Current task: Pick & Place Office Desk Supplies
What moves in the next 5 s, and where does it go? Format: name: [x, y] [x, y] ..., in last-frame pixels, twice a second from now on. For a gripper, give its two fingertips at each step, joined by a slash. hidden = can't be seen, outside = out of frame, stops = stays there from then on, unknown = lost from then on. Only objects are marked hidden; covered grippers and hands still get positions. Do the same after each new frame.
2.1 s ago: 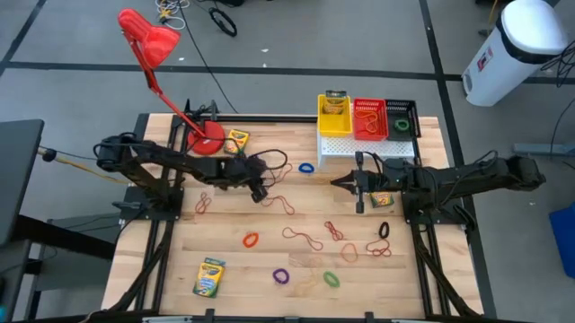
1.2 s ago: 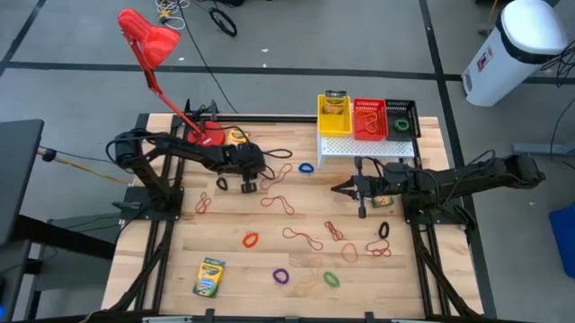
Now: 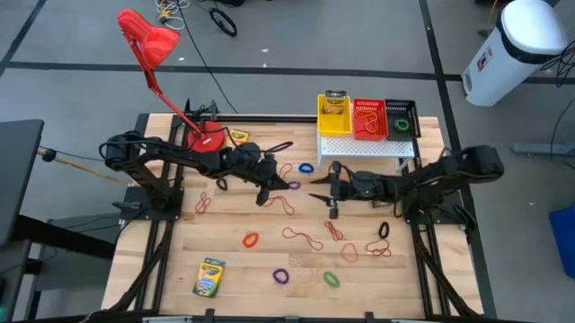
purple hair tie: [294, 186] [296, 185] [296, 185] hidden hidden hidden hidden hidden hidden [394, 118] [394, 118]
robot's left gripper: [288, 187]/[288, 187] [290, 185]/[290, 185] [289, 173]/[289, 180] [279, 166]/[280, 173] [275, 166]/[275, 172] [275, 166]/[276, 172] [275, 167]/[276, 174] [275, 168]/[276, 174] [274, 169]/[275, 172] [275, 172]/[275, 173] [278, 177]/[278, 177]
robot's right gripper: [309, 194]/[310, 183] [294, 190]/[295, 182] [296, 185]/[296, 184] [334, 149]/[335, 147] [378, 105]/[379, 104] [394, 106]/[397, 105] [391, 108]/[396, 107] [391, 103]/[399, 99] [349, 144]/[350, 143] [337, 173]/[337, 173] [339, 209]/[339, 208]

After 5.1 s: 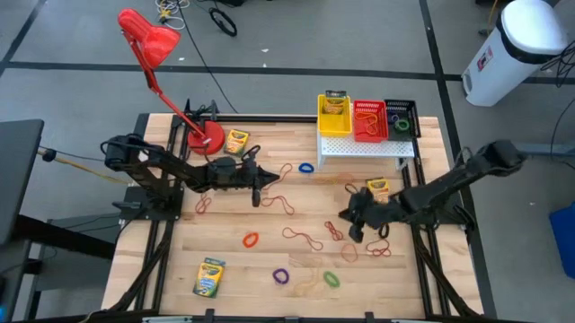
red rubber band: [333, 231] [333, 231] hidden hidden hidden hidden hidden [367, 122] stops
robot's left gripper: [280, 177]/[280, 178] [283, 185]/[283, 185] [283, 192]/[283, 192] [283, 187]/[283, 187] [283, 186]/[283, 186] [283, 185]/[283, 185] [282, 185]/[282, 186] [281, 186]/[282, 188] [267, 212]/[268, 220] [253, 232]/[253, 243] [246, 230]/[248, 239]
robot's right gripper: [338, 216]/[339, 213] [333, 234]/[336, 225] [329, 230]/[329, 229] [341, 179]/[342, 179] [371, 119]/[372, 119] [367, 121]/[370, 119] [364, 120]/[369, 115] [332, 164]/[332, 163] [327, 181]/[327, 180] stops

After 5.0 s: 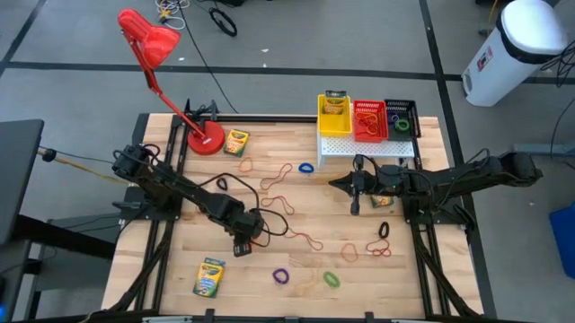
orange hair tie: [251, 240] [249, 239] [292, 193] [307, 175] [314, 172] [318, 171] hidden hidden hidden hidden [395, 116]
robot's left gripper: [246, 230]/[248, 239] [251, 226]/[251, 227] [294, 190]/[294, 191] [305, 168]/[305, 169] [312, 169]/[312, 170] [309, 169]/[311, 175] [299, 174]/[301, 186] [290, 178]/[290, 189] [290, 184]/[289, 194] stops
robot's right gripper: [329, 183]/[329, 183] [329, 185]/[329, 184] [326, 186]/[327, 186] [318, 182]/[320, 174] [316, 174]/[319, 167] [315, 170]/[315, 169] [342, 150]/[342, 149] [394, 106]/[395, 105] [400, 110]/[402, 109] [403, 111]/[412, 107] [385, 147]/[386, 147]

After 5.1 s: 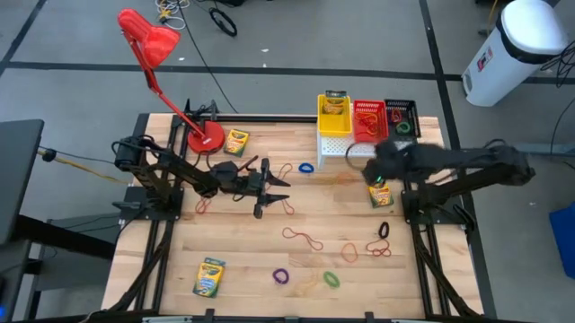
yellow crayon box: [379, 192] [379, 192] [370, 198] [357, 207] [357, 207] [357, 207] [357, 212] [355, 218] [355, 218] [353, 219] [344, 214]
robot's right gripper: [380, 160]/[381, 159] [384, 184]/[384, 183] [368, 194]/[368, 194] [354, 197]/[356, 196] [352, 197]/[353, 189] [354, 201]/[353, 193] [354, 205]/[353, 201] [349, 207]/[348, 202] [351, 210]/[350, 206] [350, 207]/[350, 207] [343, 202]/[343, 202]

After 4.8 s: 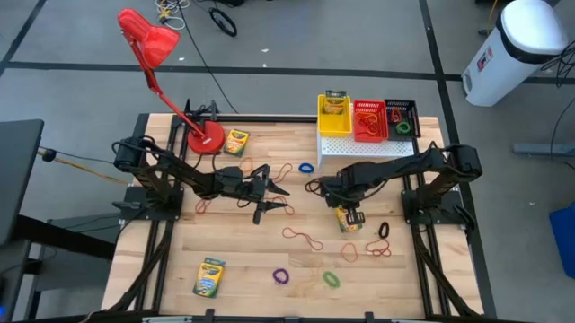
yellow crayon box: [348, 217] [342, 213] hidden [327, 196] [323, 200] [323, 202] [323, 202] hidden [322, 200] [322, 200] [322, 193]
robot's left gripper: [289, 195]/[288, 205] [289, 195]/[288, 205] [289, 195]/[288, 204] [289, 195]/[288, 205] [289, 193]/[288, 203] [288, 195]/[287, 204] [288, 195]/[287, 205] [288, 195]/[287, 204] [273, 182]/[274, 185] stops
robot's right gripper: [346, 205]/[346, 205] [341, 199]/[341, 199] [339, 190]/[339, 190] [330, 195]/[330, 195] [324, 198]/[324, 198] [324, 205]/[325, 200] [322, 209]/[324, 198] [326, 206]/[327, 191] [322, 205]/[321, 189] [323, 205]/[322, 195] [324, 196]/[323, 190]

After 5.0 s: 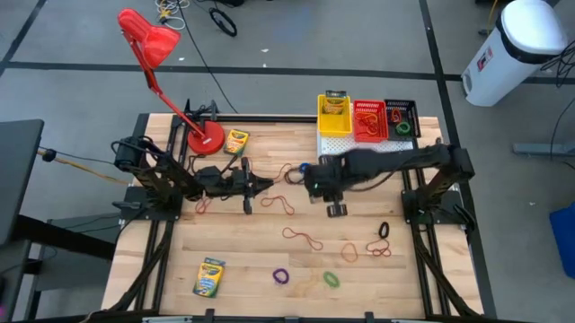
yellow crayon box: [322, 193] [332, 131] [336, 108] stops
robot's right gripper: [324, 194]/[323, 187] [332, 127]/[333, 120] [337, 106]/[338, 99] [335, 108]/[336, 102] [334, 110]/[334, 104] [335, 109]/[335, 101] [334, 107]/[335, 98] [334, 104]/[335, 94] [326, 107]/[326, 101] [312, 147]/[312, 147] [319, 184]/[319, 183]

